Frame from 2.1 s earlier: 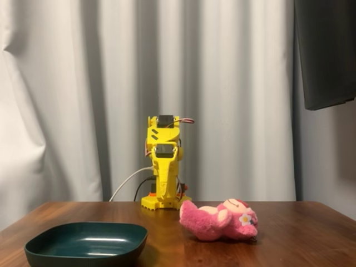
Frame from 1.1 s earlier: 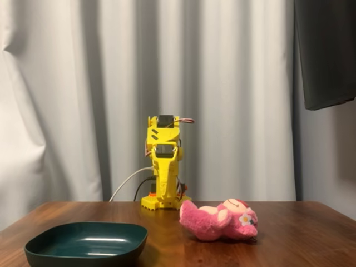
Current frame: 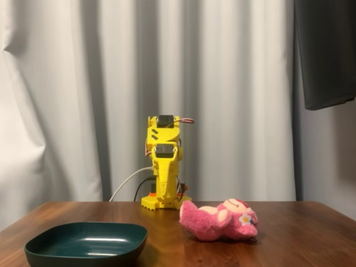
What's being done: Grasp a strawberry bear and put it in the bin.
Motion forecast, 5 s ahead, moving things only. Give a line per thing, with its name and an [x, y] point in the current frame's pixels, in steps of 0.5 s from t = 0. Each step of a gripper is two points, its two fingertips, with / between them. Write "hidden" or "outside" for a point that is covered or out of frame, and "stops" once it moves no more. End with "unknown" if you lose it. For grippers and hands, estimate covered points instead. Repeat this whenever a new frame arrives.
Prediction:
pink plush bear: [219, 221] [219, 221] [219, 221] [219, 221] [219, 221] [219, 221] [219, 221] [213, 210] [202, 192] [191, 174] [171, 164]
yellow robot gripper: [164, 199]/[164, 200] [164, 199]/[164, 200] [164, 199]/[164, 200] [165, 186]/[165, 187] [169, 172]/[169, 174] [197, 170]/[190, 175] [215, 195]/[201, 195] [211, 203]/[197, 200] [201, 193]/[191, 190] [190, 183]/[184, 181] [169, 174]/[168, 173]

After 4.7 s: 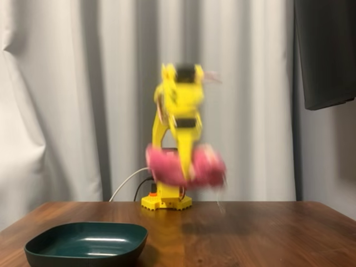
pink plush bear: [186, 167] [160, 162] [135, 158] [111, 158] [90, 166] [85, 180] [73, 224] [70, 234] stops
yellow robot gripper: [186, 179]/[182, 177] [157, 170]/[159, 171] [129, 162]/[136, 165] [102, 160]/[114, 164] [78, 167]/[93, 171] [70, 163]/[96, 175] [87, 163]/[99, 171] [112, 167]/[118, 172] [138, 172]/[141, 175] [159, 178]/[159, 179] [157, 190]/[158, 192]

